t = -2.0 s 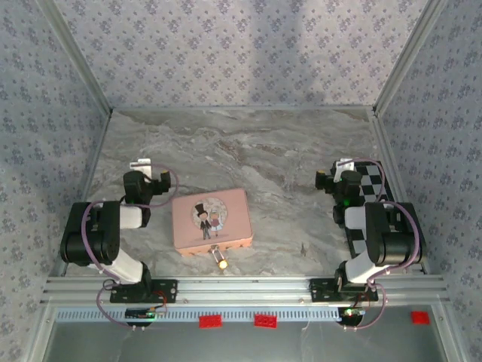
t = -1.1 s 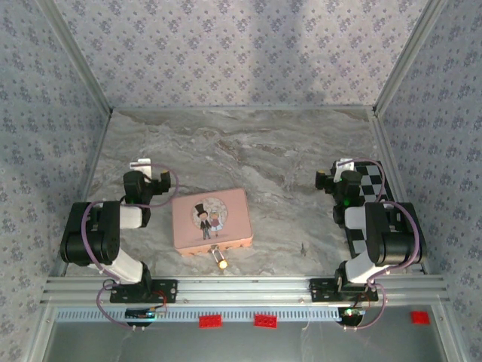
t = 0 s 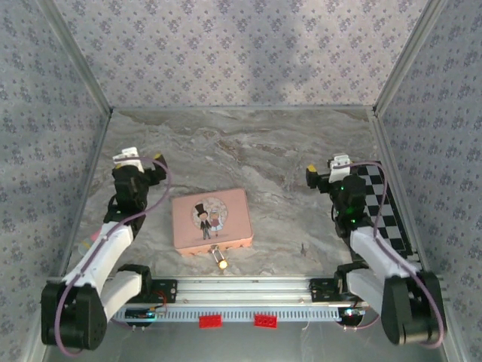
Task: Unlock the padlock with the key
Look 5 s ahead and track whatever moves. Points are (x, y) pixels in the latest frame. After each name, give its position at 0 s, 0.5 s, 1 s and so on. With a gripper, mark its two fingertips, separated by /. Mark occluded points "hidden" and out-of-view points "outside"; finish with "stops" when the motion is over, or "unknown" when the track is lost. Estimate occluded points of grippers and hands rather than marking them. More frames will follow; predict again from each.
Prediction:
robot's left gripper: (129, 164)/(157, 157) (144, 186)/(167, 174) (179, 196)/(205, 196) (169, 220)/(197, 216) (165, 230)/(194, 225) (166, 229)/(194, 224) (169, 227)/(196, 222) (171, 227)/(198, 221) stops
robot's right gripper: (313, 165)/(341, 161) (318, 165)/(342, 171) (291, 186)/(316, 186) (264, 216)/(289, 207) (268, 226)/(295, 220) (288, 245)/(311, 245) (301, 254)/(312, 257) (305, 254)/(311, 256) (304, 253)/(311, 256) (305, 253)/(311, 255) (302, 242)/(311, 244)

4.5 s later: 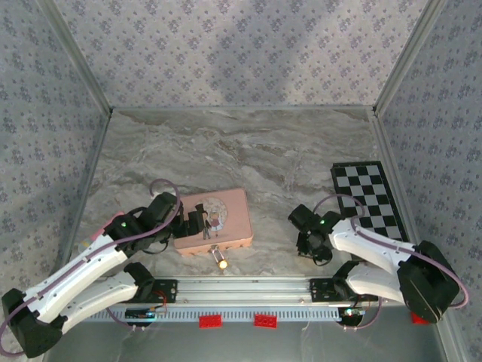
small metal key: hidden hidden hidden hidden hidden hidden hidden hidden (259, 176) (248, 179) (246, 179)
robot's left gripper: (172, 227)/(199, 221) (173, 226)/(200, 220) (173, 226)/(200, 220) (173, 226)/(200, 221) (173, 227)/(200, 222) (173, 227)/(200, 221) (173, 226)/(200, 220) (181, 212)/(207, 210) (211, 182)/(232, 193) (226, 179)/(240, 194) (237, 178)/(244, 187)
robot's right gripper: (305, 253)/(311, 255) (302, 242)/(311, 244) (303, 242)/(310, 244) (304, 246)/(312, 248) (306, 249)/(314, 251) (307, 249)/(311, 250) (308, 247)/(309, 247) (292, 215)/(292, 215) (265, 171)/(265, 171) (249, 172)/(249, 172) (247, 172)/(247, 172)

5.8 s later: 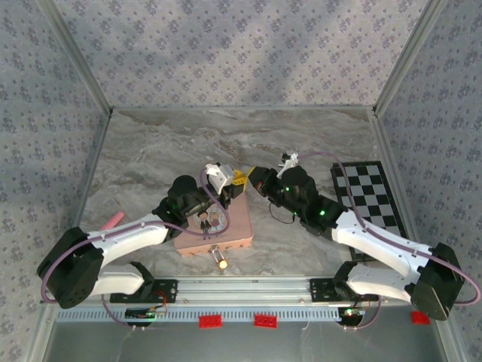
small metal key: (246, 179) (246, 179) (246, 179) (246, 186) (247, 196) hidden (248, 202) (249, 206) hidden hidden hidden
robot's left gripper: (244, 175)/(247, 178) (246, 175)/(247, 177) (246, 177)/(247, 177) (236, 185)/(236, 185) (244, 205)/(244, 206) (244, 192)/(244, 192) (239, 201)/(239, 201) (241, 203)/(241, 203) stops
robot's right gripper: (249, 172)/(249, 172) (249, 172)/(249, 172) (250, 172)/(250, 172) (262, 176)/(279, 173) (256, 202)/(265, 188) (263, 208)/(270, 198) (257, 208)/(262, 199) (248, 208)/(250, 202) (246, 207)/(247, 204) stops

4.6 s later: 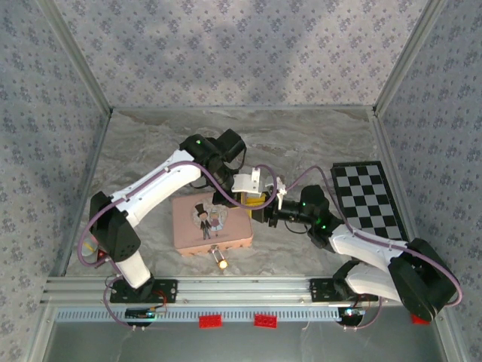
robot's left gripper: (240, 205)/(240, 205) (241, 205)/(241, 206) (241, 202)/(241, 205) (240, 190)/(242, 197) (236, 186)/(239, 194) (238, 191)/(239, 198) (239, 196)/(239, 198) (239, 196)/(240, 201) (235, 189)/(236, 197) (240, 196)/(240, 202) (240, 197)/(241, 203)
robot's right gripper: (244, 206)/(246, 202) (245, 203)/(245, 202) (247, 201)/(247, 201) (253, 193)/(253, 193) (244, 195)/(244, 195) (246, 193)/(246, 193) (245, 194)/(245, 194) (245, 194)/(245, 194) (249, 190)/(249, 190) (248, 191)/(248, 190) (246, 193)/(247, 192)

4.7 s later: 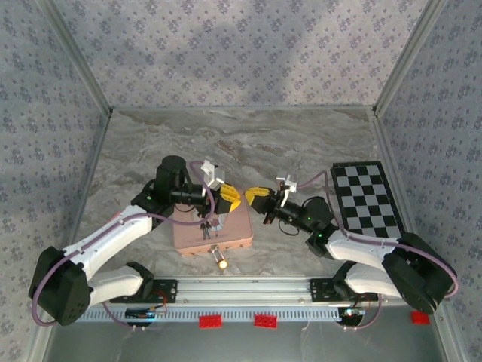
small metal key: (243, 194) (243, 194) (243, 194) (243, 195) (245, 195) (249, 197) (255, 203) (252, 209) stops
robot's left gripper: (240, 197)/(240, 202) (240, 197)/(241, 204) (236, 189)/(238, 198) (239, 196)/(240, 201) (239, 198)/(240, 199) (241, 196)/(241, 196) (250, 203)/(250, 204) (248, 210)/(248, 210) (247, 214)/(247, 214) stops
robot's right gripper: (247, 192)/(247, 192) (246, 193)/(247, 192) (246, 193)/(246, 193) (247, 192)/(247, 192) (246, 193)/(246, 193) (249, 196)/(254, 190) (265, 202)/(276, 187) (258, 213)/(265, 199) (252, 217)/(254, 209) (250, 216)/(251, 212) (250, 214)/(250, 214)

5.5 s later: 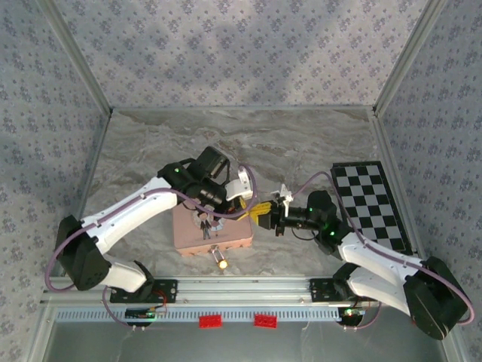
small metal key: (250, 211) (251, 211) (251, 210) (256, 205) (263, 202) (267, 202) stops
pink tin box: (212, 221) (212, 221) (212, 221) (212, 221) (212, 221) (212, 221) (214, 215) (229, 189) (235, 178) stops
brass padlock: (220, 259) (220, 259) (220, 259) (220, 259) (220, 259) (220, 259) (218, 254) (226, 225) (231, 213) stops
robot's left gripper: (246, 213)/(246, 214) (246, 212)/(246, 213) (246, 213)/(246, 213) (227, 190)/(234, 200) (175, 226)/(192, 226) (182, 257)/(201, 257) (198, 248)/(216, 247) (212, 216)/(228, 216) (221, 204)/(236, 206) (224, 209)/(238, 212) (226, 210)/(240, 213)
robot's right gripper: (251, 214)/(251, 212) (252, 215)/(252, 212) (251, 214)/(251, 214) (258, 205)/(259, 205) (266, 203)/(266, 203) (269, 202)/(269, 202) stops

